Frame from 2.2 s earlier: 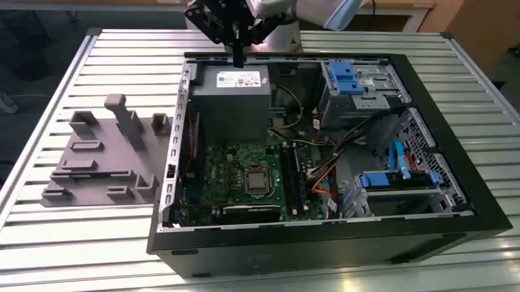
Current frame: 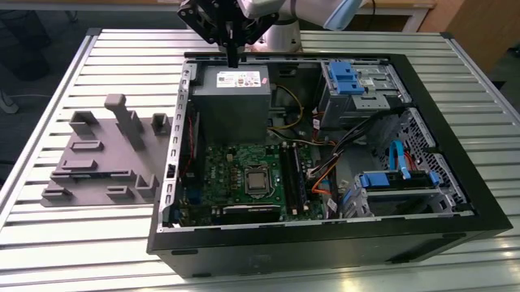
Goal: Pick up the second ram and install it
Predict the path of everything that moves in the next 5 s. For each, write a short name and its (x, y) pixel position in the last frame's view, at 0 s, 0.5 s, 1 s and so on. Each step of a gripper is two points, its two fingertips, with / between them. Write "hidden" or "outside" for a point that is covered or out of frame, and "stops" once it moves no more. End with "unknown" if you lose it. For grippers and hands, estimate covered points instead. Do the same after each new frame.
gripper: (233, 66)/(232, 66) (230, 66)/(230, 66) (229, 66)/(229, 66) (228, 66)/(228, 66) (228, 66)/(228, 66) (228, 66)/(227, 66) (227, 66)/(227, 66) (226, 66)/(225, 66) (224, 66)/(224, 66) (221, 66)/(221, 66) (219, 66)/(219, 66)

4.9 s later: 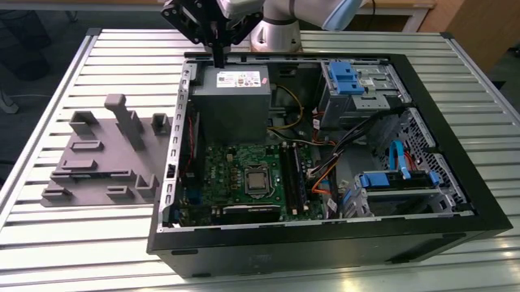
gripper: (220, 66)/(219, 66) (218, 66)/(217, 66) (216, 66)/(216, 66) (214, 66)/(214, 66) (213, 66)/(213, 66) (211, 66)/(211, 66) (210, 67)/(210, 67) (208, 67)/(208, 67) (206, 67)/(206, 67) stops

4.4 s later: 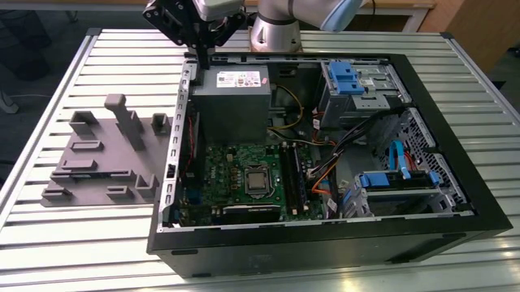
gripper: (205, 67)/(205, 67) (203, 67)/(203, 67) (202, 68)/(201, 68) (200, 68)/(200, 68) (198, 68)/(197, 68) (196, 68)/(195, 68) (194, 69)/(194, 68) (192, 69)/(192, 69) (190, 69)/(190, 69) (188, 69)/(187, 69) (186, 69)/(185, 69)

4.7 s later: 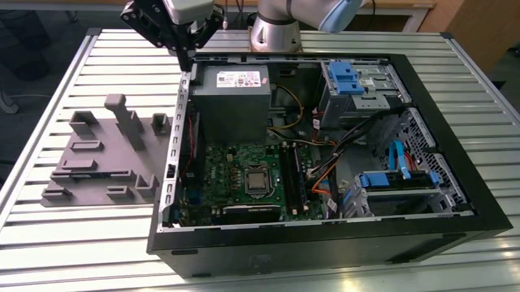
gripper: (187, 69)/(187, 69) (185, 69)/(185, 69) (183, 70)/(183, 70) (181, 70)/(181, 70) (179, 70)/(179, 70) (177, 70)/(177, 70) (175, 70)/(175, 70) (174, 71)/(173, 71) (172, 71)/(171, 71) stops

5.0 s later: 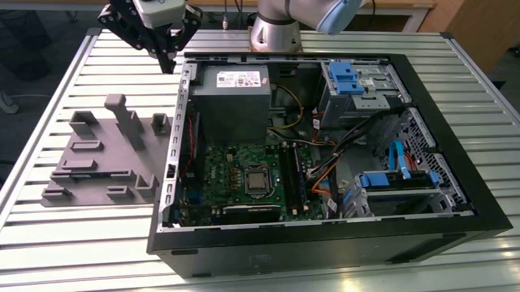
gripper: (169, 71)/(168, 71) (168, 72)/(167, 72) (166, 72)/(166, 72) (165, 72)/(164, 72) (163, 72)/(163, 72) (162, 73)/(161, 73) (160, 73)/(160, 73) (159, 73)/(158, 73) stops

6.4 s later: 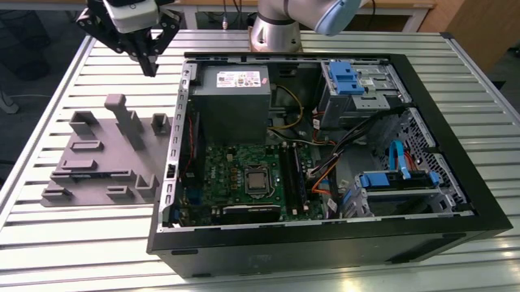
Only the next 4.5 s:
gripper: (151, 74)/(151, 74) (150, 74)/(150, 74) (149, 75)/(148, 75) (147, 75)/(147, 75) (146, 75)/(145, 75) (144, 75)/(144, 75) (143, 76)/(142, 76) (141, 76)/(141, 76) stops

